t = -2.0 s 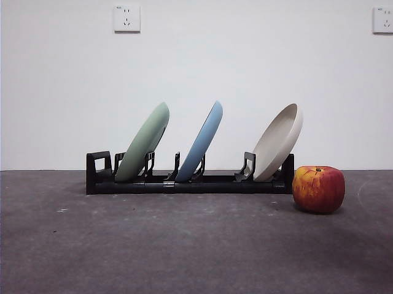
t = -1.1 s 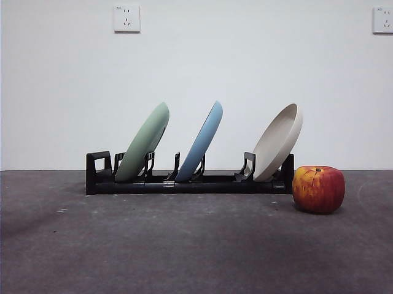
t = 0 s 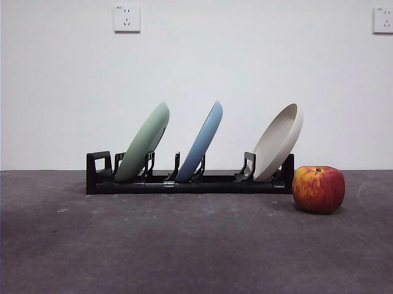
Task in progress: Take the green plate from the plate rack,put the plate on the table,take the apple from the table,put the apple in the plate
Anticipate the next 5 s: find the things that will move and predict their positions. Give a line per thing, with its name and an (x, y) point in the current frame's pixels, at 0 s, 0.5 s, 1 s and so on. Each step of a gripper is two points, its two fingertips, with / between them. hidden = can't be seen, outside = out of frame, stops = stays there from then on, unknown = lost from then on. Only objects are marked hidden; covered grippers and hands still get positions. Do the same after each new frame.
green plate: (142, 142) (142, 142) (142, 142) (142, 142) (143, 142) (144, 140) (147, 97) (124, 41) (150, 135) (187, 211) (189, 218)
left gripper: outside outside (111, 42)/(143, 9) (133, 88)/(166, 71) (146, 124)/(173, 118) (150, 120)/(161, 122) (150, 73)/(161, 75) outside (161, 129)/(165, 142) (190, 212)/(193, 230) (189, 210)/(205, 232)

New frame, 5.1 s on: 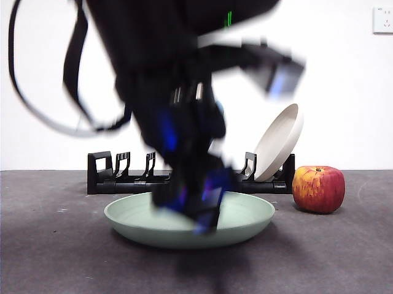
red and yellow apple: (318, 189) (318, 189) (318, 189) (318, 189) (316, 183) (287, 155) (214, 173) (210, 199) stops
right gripper: outside (340, 43)/(391, 76) (296, 153)/(347, 156) (289, 186)/(340, 185) (294, 181)/(337, 178) (265, 149)/(309, 149) (189, 165)/(236, 166) (194, 168)/(245, 170) (216, 98)/(273, 118) outside outside

